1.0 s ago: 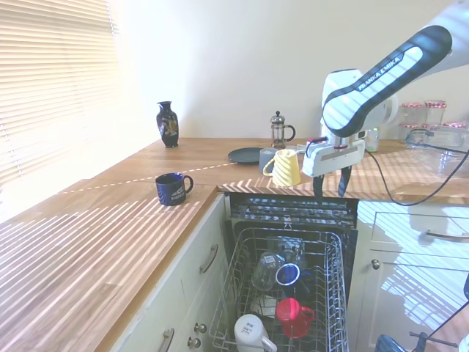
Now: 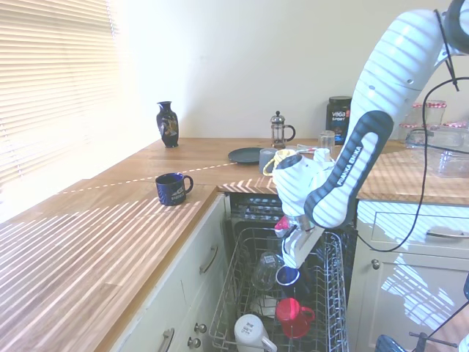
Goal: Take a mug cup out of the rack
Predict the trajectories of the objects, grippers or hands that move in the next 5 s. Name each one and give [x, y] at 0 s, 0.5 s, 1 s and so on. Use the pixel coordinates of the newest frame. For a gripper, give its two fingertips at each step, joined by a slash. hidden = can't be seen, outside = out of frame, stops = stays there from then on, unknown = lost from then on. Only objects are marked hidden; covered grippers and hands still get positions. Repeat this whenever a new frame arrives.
red mug: [294, 318] [294, 318] [294, 318] [291, 318] [290, 317] [287, 315] [285, 315] [283, 313] [276, 301] [271, 272] [285, 214]
gripper: [320, 262]/[308, 281] [310, 283]/[304, 304] [308, 296]/[306, 318] [308, 303]/[306, 325] [303, 306]/[301, 327] [303, 308]/[301, 326] [305, 314]/[304, 322] [304, 317]/[304, 319] [297, 303]/[296, 305] [285, 271]/[285, 272] [301, 217]/[301, 218]

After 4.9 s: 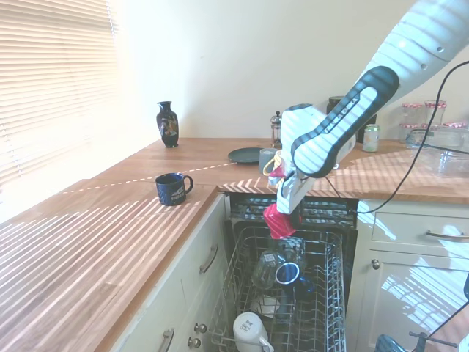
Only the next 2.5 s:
red mug: [280, 221] [306, 188] [310, 181] [314, 175] stops
gripper: [296, 227]/[296, 227] [320, 196]/[319, 196] [326, 183]/[325, 183] stops

